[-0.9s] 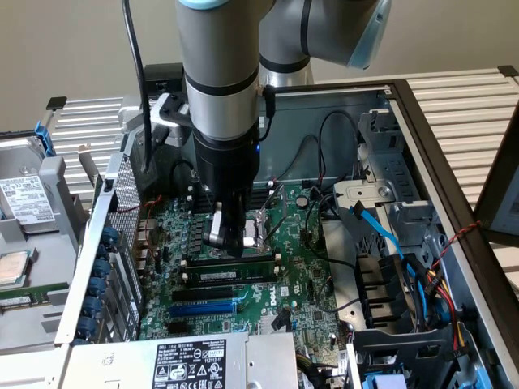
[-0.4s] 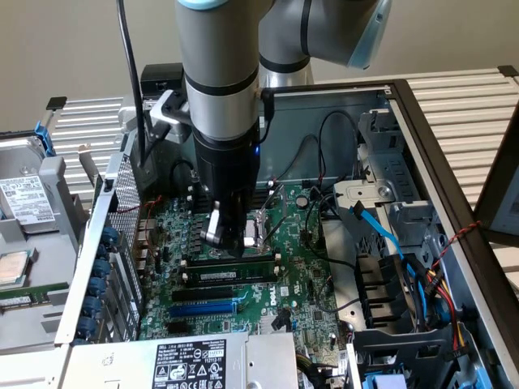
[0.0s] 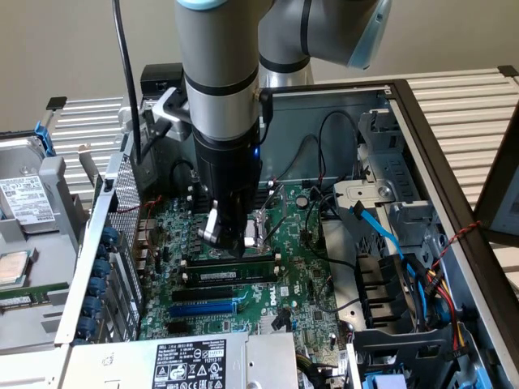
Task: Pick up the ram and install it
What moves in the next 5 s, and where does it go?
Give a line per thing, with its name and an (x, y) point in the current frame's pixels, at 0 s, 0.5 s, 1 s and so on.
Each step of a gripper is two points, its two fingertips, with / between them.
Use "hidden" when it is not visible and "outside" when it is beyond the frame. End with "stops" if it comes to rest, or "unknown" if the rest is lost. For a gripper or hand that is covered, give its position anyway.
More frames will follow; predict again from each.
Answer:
black robot gripper: (237, 256)/(240, 254) (238, 256)/(241, 254) (238, 258)/(242, 255) (239, 259)/(242, 256) (239, 260)/(243, 258) (240, 261)/(244, 259) (241, 262)/(245, 261) stops

